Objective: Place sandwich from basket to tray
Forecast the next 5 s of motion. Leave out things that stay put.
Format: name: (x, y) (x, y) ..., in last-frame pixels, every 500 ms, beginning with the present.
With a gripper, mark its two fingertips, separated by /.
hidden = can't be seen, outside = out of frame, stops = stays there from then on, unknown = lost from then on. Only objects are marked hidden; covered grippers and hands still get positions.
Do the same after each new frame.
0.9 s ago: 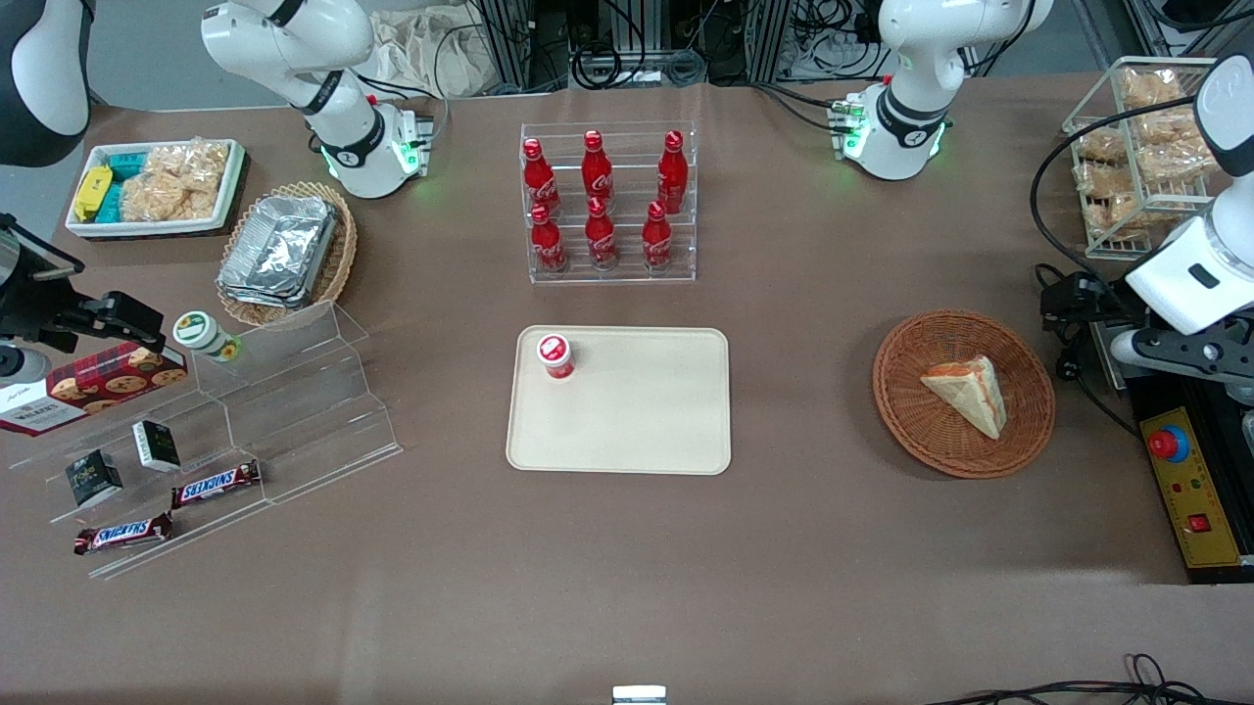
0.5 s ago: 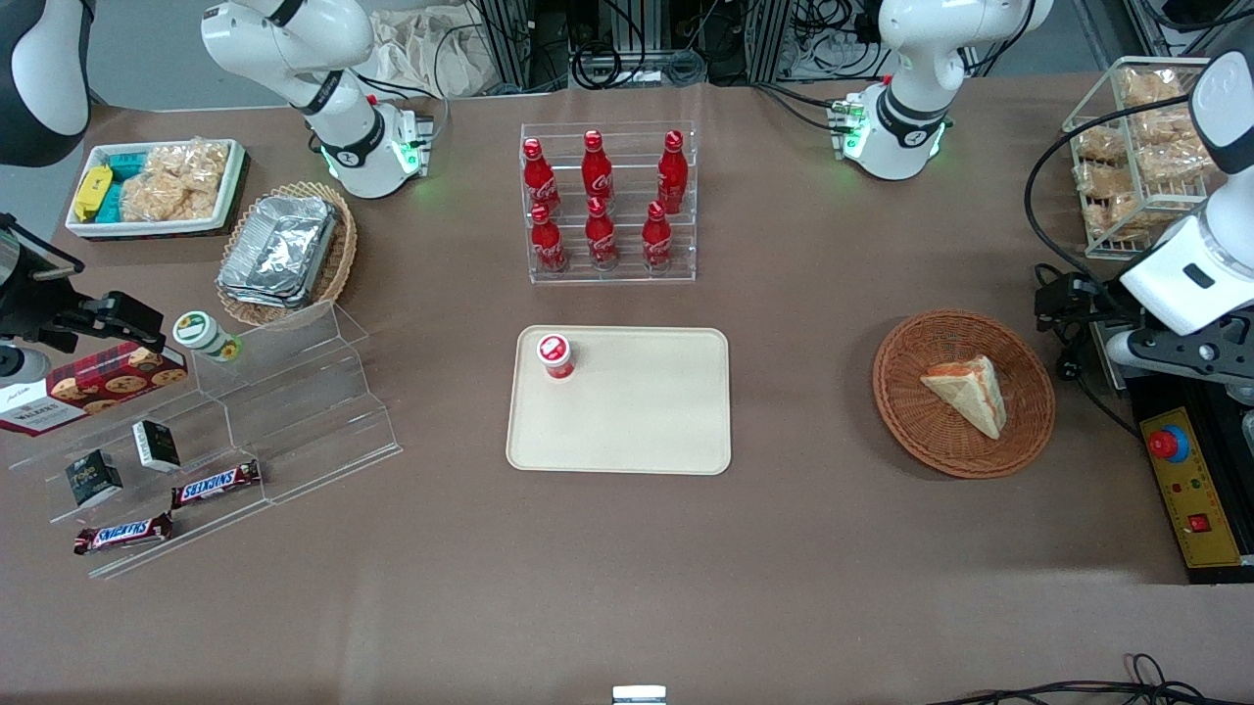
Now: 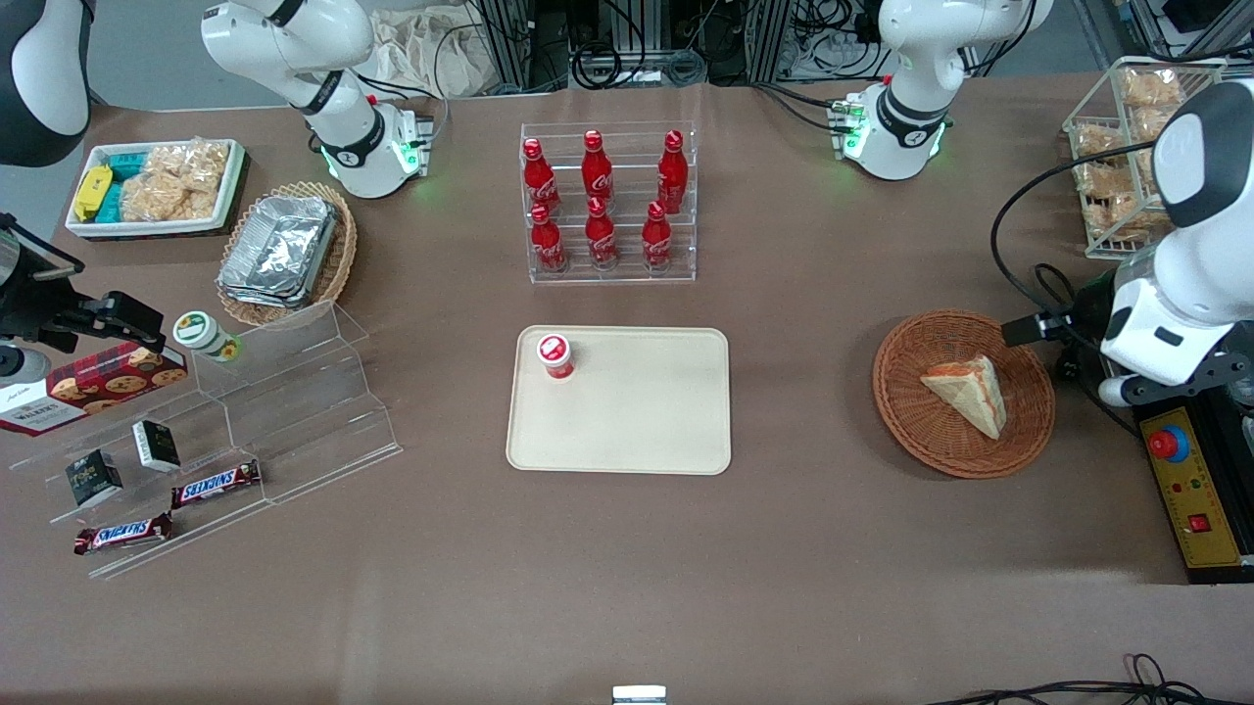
triangular wrapped sandwich: (970, 392) (970, 392) (970, 392) (970, 392) (974, 396) (978, 400) (1007, 390) (965, 373) (876, 364) hidden hidden
gripper: (1009, 349)/(1076, 332) (974, 393)/(1020, 360) (961, 395)/(997, 357) (978, 410)/(1006, 367) (967, 408)/(987, 372) (973, 403)/(982, 387) (1021, 393)/(1029, 384) (1003, 369)/(1017, 365) (805, 359)/(818, 359) (700, 388)/(712, 387) (692, 401)/(703, 400)

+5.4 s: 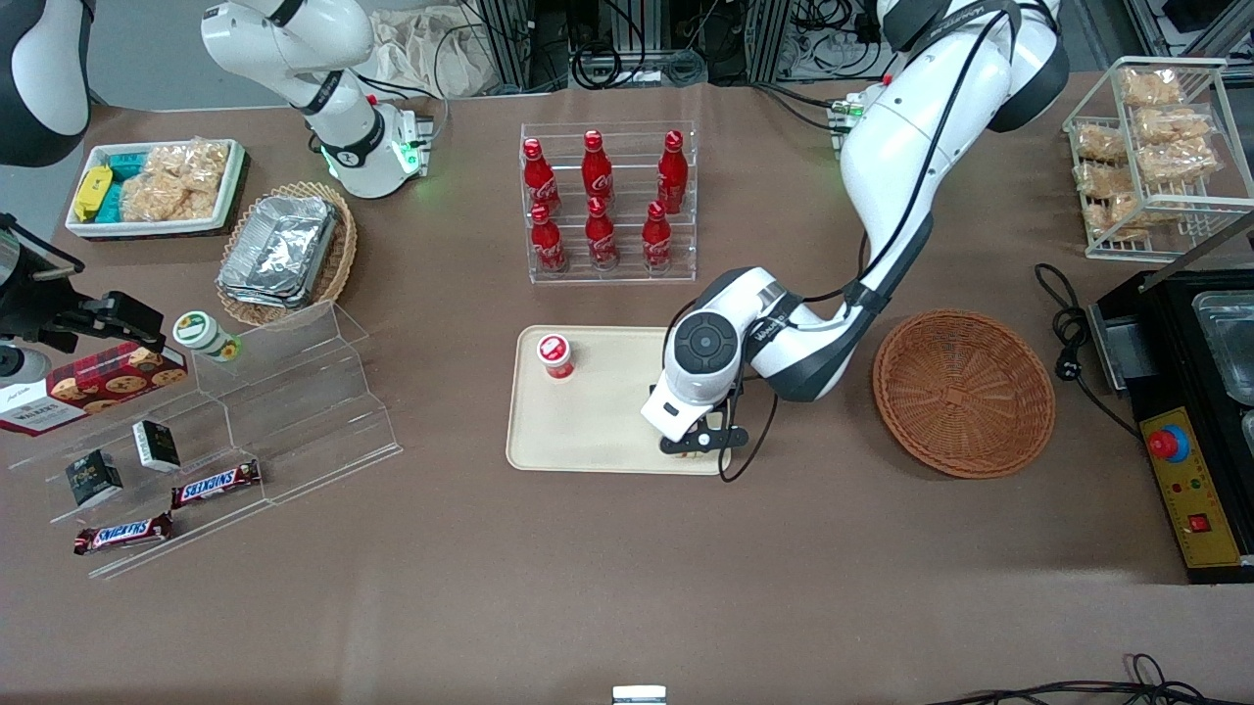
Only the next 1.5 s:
gripper: (677, 409)/(707, 405) (713, 425)/(772, 411) (847, 407)/(912, 389) (988, 372)/(1060, 374)

